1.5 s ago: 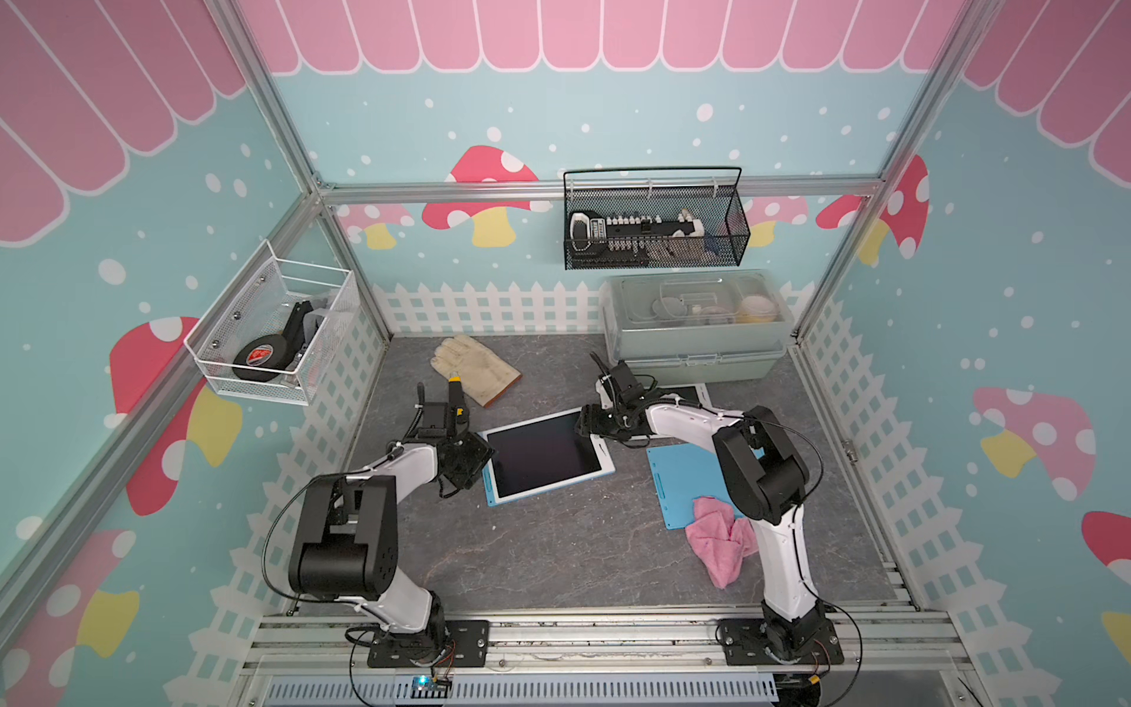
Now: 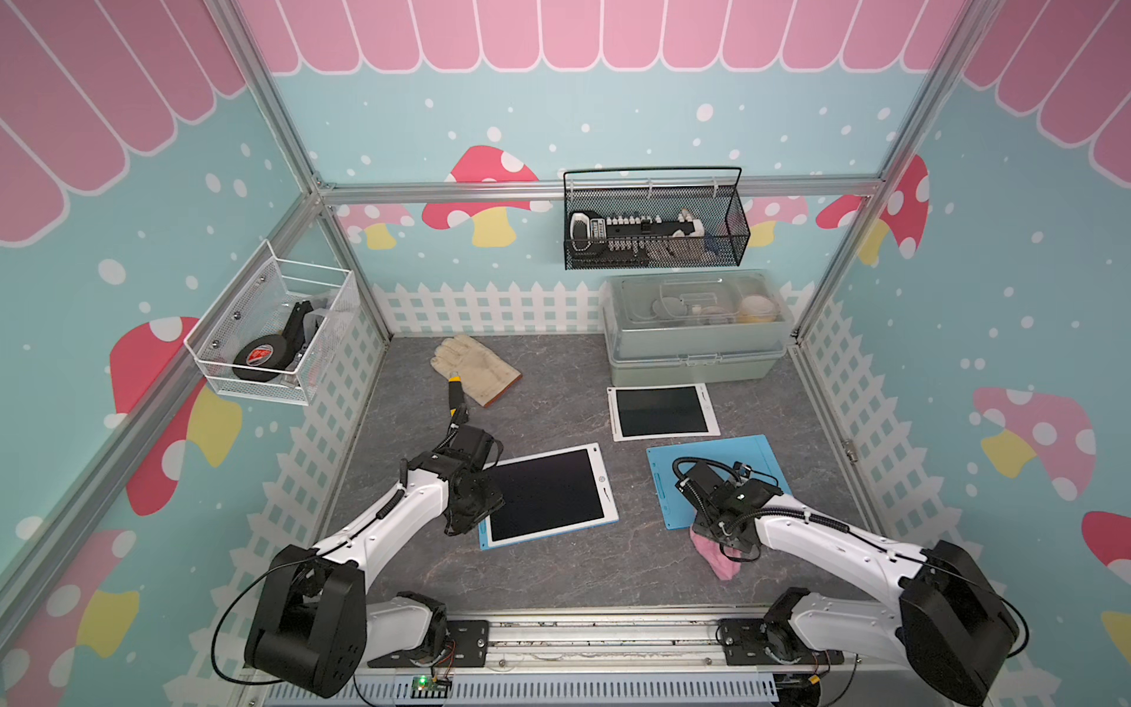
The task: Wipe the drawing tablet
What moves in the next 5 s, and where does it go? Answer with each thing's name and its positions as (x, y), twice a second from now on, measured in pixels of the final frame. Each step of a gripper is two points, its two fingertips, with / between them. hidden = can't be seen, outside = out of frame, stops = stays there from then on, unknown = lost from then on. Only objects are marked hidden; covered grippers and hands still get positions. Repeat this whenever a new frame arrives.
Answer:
white-framed drawing tablet with blue back: (548, 495) (548, 495) (548, 495) (547, 487) (544, 481) (543, 481) (543, 481) (537, 481) (539, 479) stops
pink cloth: (721, 543) (635, 503) (550, 463) (611, 455) (606, 460) (602, 462) (555, 493) (580, 477) (597, 474) (571, 475) (527, 472)
robot's left gripper: (477, 520)/(496, 505) (475, 514)/(490, 504) (478, 512)/(490, 503) (480, 509)/(489, 502) (481, 506)/(489, 500) (480, 505)/(489, 499) (480, 505)/(489, 499) (475, 503)/(484, 498) (476, 503)/(484, 497) stops
robot's right gripper: (719, 527)/(720, 527) (604, 443)/(605, 443) (543, 461)/(544, 461) (595, 455)/(597, 455) (605, 447)/(606, 447) (579, 466)/(580, 466) (547, 496)/(548, 495) (577, 474)/(578, 473) (592, 470)/(594, 470) (566, 478)/(567, 478) (519, 470)/(520, 469)

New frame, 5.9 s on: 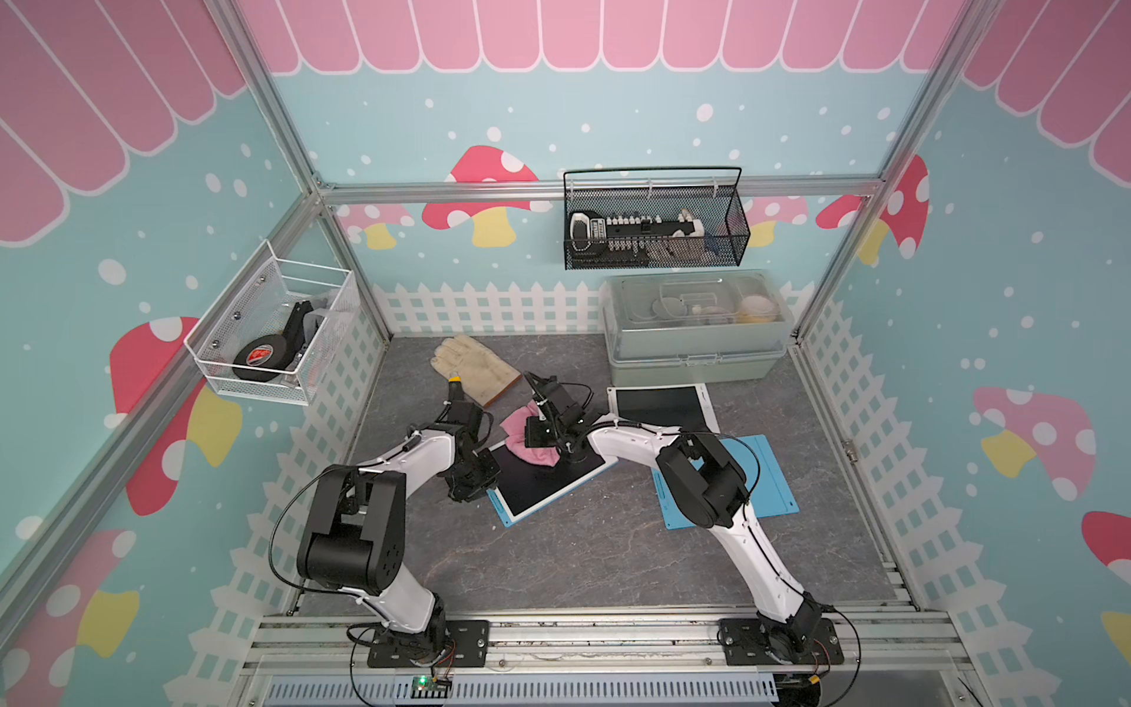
white-framed drawing tablet with blue back: (550, 463) (535, 481) (535, 481) (535, 481) (541, 479) (541, 479) (542, 473) (543, 467) stops
pink cloth: (532, 435) (521, 451) (521, 451) (521, 451) (502, 493) (505, 504) (509, 486) (512, 468) (546, 451) (661, 490) (709, 539)
robot's left gripper: (488, 492)/(494, 488) (467, 449)/(476, 441) (470, 472)/(477, 466) (466, 482)/(472, 478) (467, 483)/(472, 478) (467, 483)/(472, 478) (469, 482)/(474, 478) (471, 480)/(476, 476) (472, 478)/(478, 474) (469, 466)/(485, 452) (480, 491)/(497, 471)
robot's right gripper: (526, 434)/(527, 434) (518, 449)/(519, 449) (519, 449)/(520, 449) (519, 451)/(520, 450) (498, 502)/(499, 502) (503, 509)/(504, 508) (511, 480)/(512, 480) (504, 468)/(505, 468) (538, 453)/(539, 453) (669, 472)/(670, 472) (728, 522)/(752, 528)

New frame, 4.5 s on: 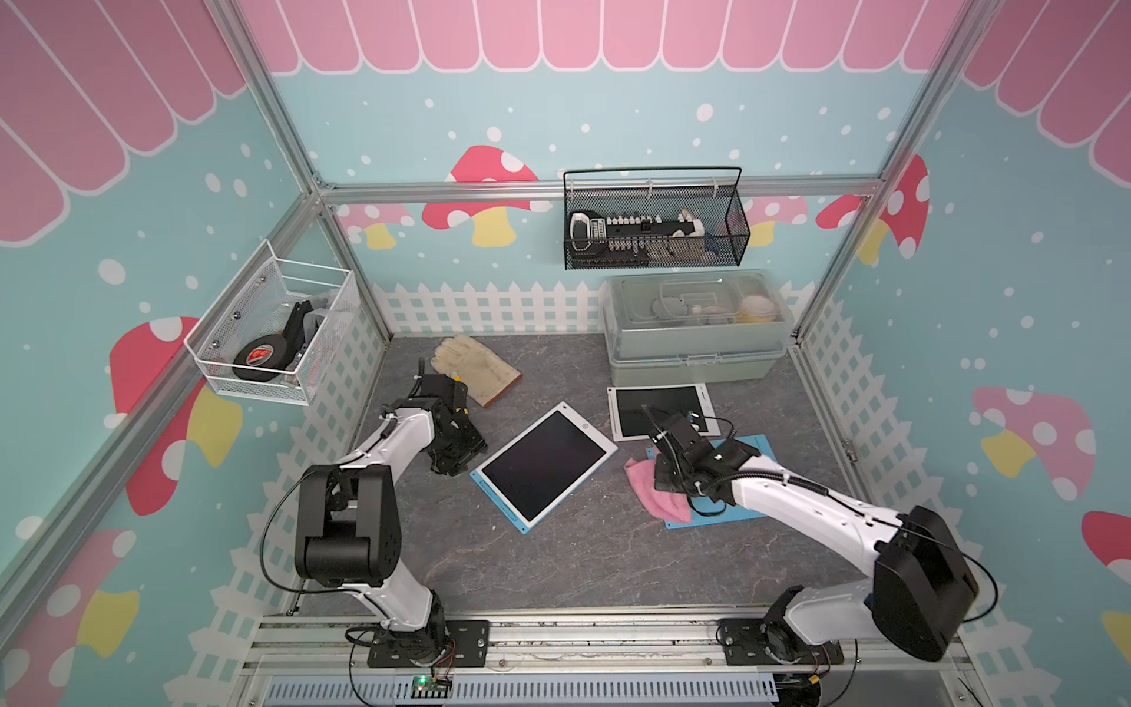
pink cloth: (661, 490) (709, 539) stops
robot's left gripper: (469, 466)/(485, 452) (481, 491)/(497, 471) (477, 498)/(493, 476) (476, 506)/(491, 483) (475, 508)/(490, 485) (475, 508)/(490, 485) (475, 508)/(490, 486) (478, 499)/(492, 475) (481, 500)/(495, 475) (490, 491)/(502, 466) (499, 483)/(512, 459)
robot's right gripper: (670, 472)/(671, 473) (728, 521)/(752, 528) (635, 426)/(654, 421) (587, 421)/(599, 415) (585, 424)/(595, 419) (587, 424)/(593, 421) (586, 423)/(589, 421) (580, 425)/(597, 420) (574, 429)/(589, 427) (583, 428)/(596, 427) (583, 424)/(596, 423)

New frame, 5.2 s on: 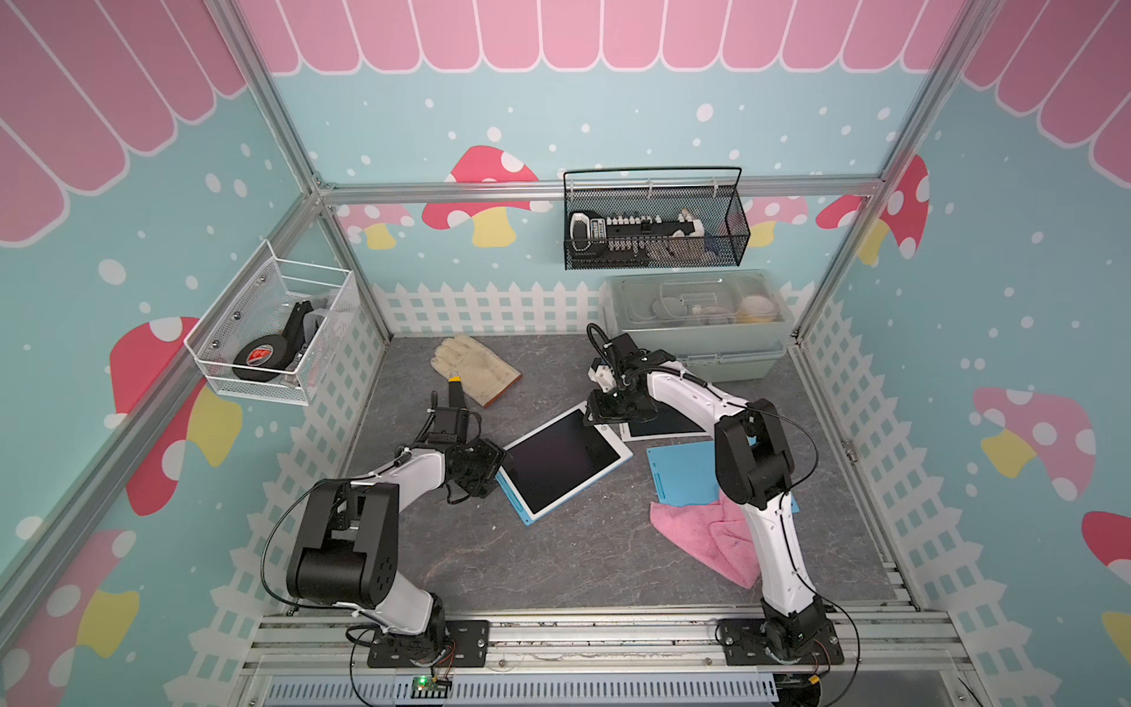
white-framed drawing tablet with blue back: (562, 460) (563, 459) (564, 458) (565, 458) (568, 458) (569, 458) (568, 454) (566, 448) (564, 445) (569, 414) (562, 420)
robot's left gripper: (499, 483)/(512, 459) (499, 482)/(512, 459) (499, 482)/(512, 459) (502, 481)/(516, 458) (506, 477)/(520, 454) (506, 477)/(520, 454) (506, 477)/(521, 454) (506, 475)/(520, 452) (506, 472)/(520, 450) (490, 412)/(497, 379) (507, 411)/(508, 373)
robot's right gripper: (586, 422)/(601, 421) (594, 428)/(611, 428) (594, 427)/(610, 427) (599, 425)/(615, 425) (602, 428)/(618, 428) (600, 421)/(618, 421) (601, 421)/(614, 422) (588, 403)/(597, 406) (583, 422)/(586, 423) (584, 399)/(585, 399) (573, 415)/(574, 413)

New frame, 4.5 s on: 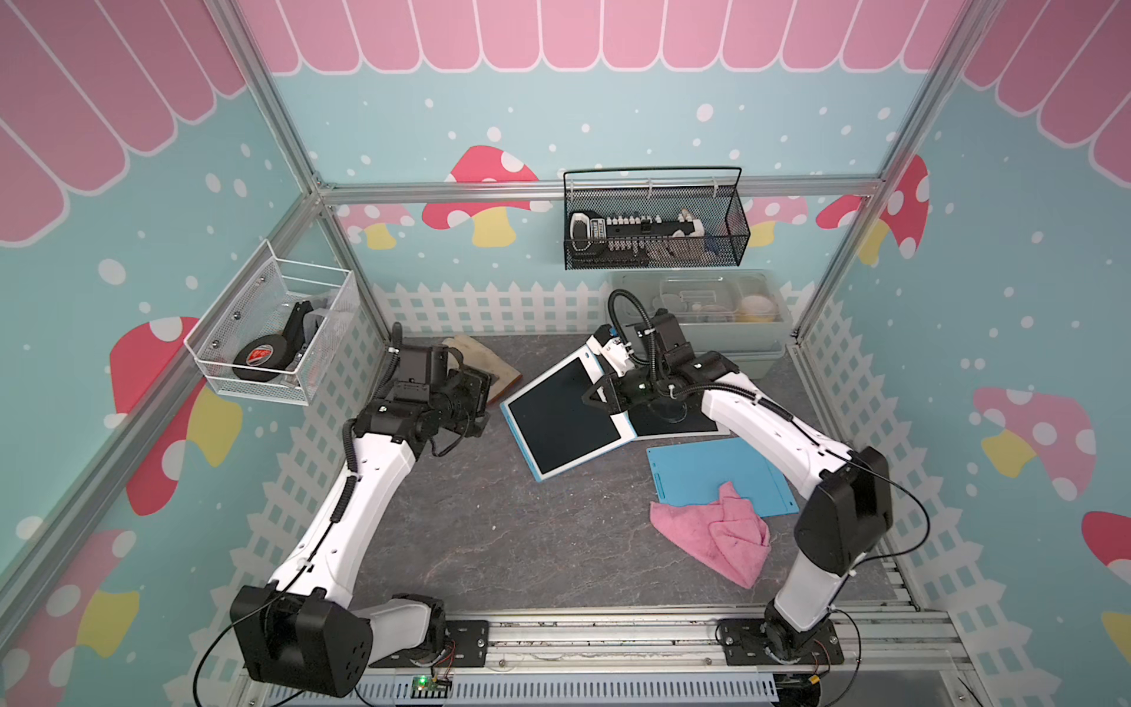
white-framed drawing tablet with blue back: (569, 414) (562, 420) (555, 426) (541, 390) (535, 360) (547, 352) (558, 355) (559, 416) (553, 508) stops
robot's left gripper: (490, 412)/(497, 378) (507, 411)/(508, 373) (514, 409)/(514, 392) (509, 374)/(509, 373) (504, 357)/(504, 356) (513, 351)/(513, 350) (522, 368)/(514, 346) (465, 413)/(487, 381) (457, 491)/(488, 466) (457, 499)/(489, 475) (471, 524)/(501, 503)
robot's right gripper: (584, 399)/(585, 398) (573, 415)/(574, 413) (556, 429)/(556, 427) (581, 401)/(616, 358) (603, 381)/(623, 390) (578, 372)/(582, 383) (568, 363)/(568, 364) (595, 406)/(596, 406) (578, 500)/(579, 500) (607, 468)/(626, 473) (692, 512)/(735, 527)

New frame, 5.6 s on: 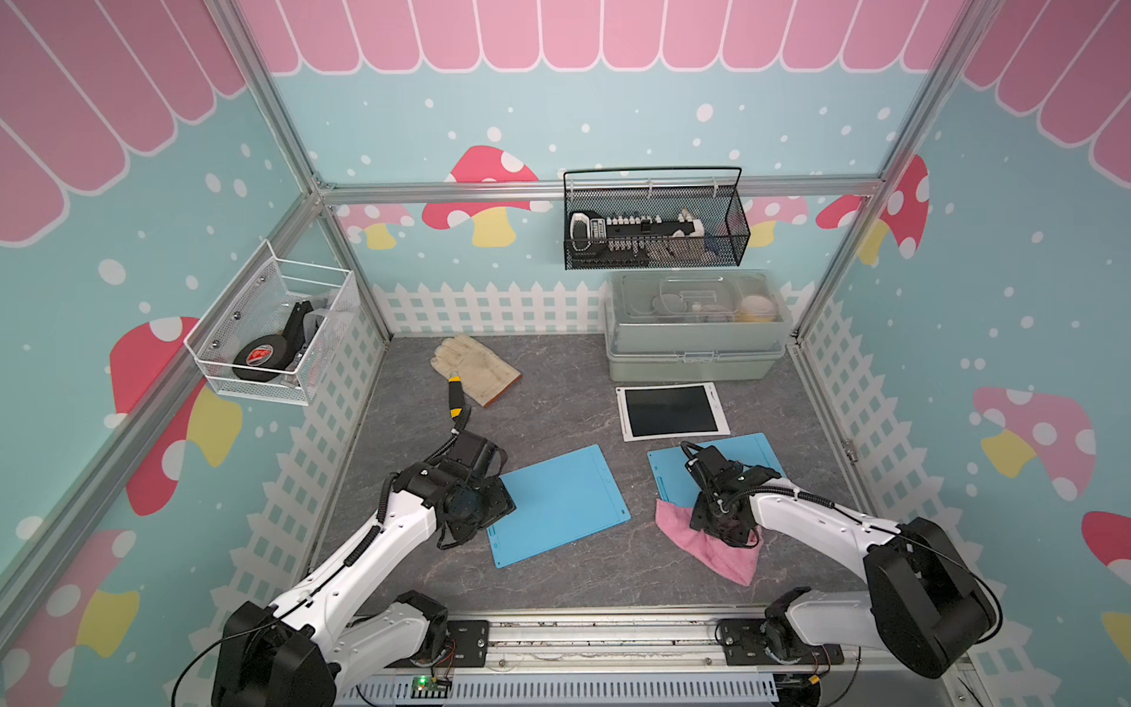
pink cloth: (710, 537) (707, 534) (661, 510) (615, 485) (569, 461) (556, 461) (596, 454) (575, 476) (556, 506) (602, 498) (620, 493)
robot's left gripper: (480, 526)/(510, 506) (480, 524)/(509, 504) (479, 530)/(504, 513) (480, 537)/(500, 523) stops
robot's right gripper: (699, 524)/(723, 533) (705, 523)/(707, 524) (659, 462)/(660, 463) (529, 463)/(531, 463) (582, 457)/(584, 457) (542, 467)/(543, 466) (589, 461)/(591, 460) (615, 466)/(616, 465) (596, 491)/(598, 491) (568, 510)/(569, 509) (586, 511)/(587, 510)

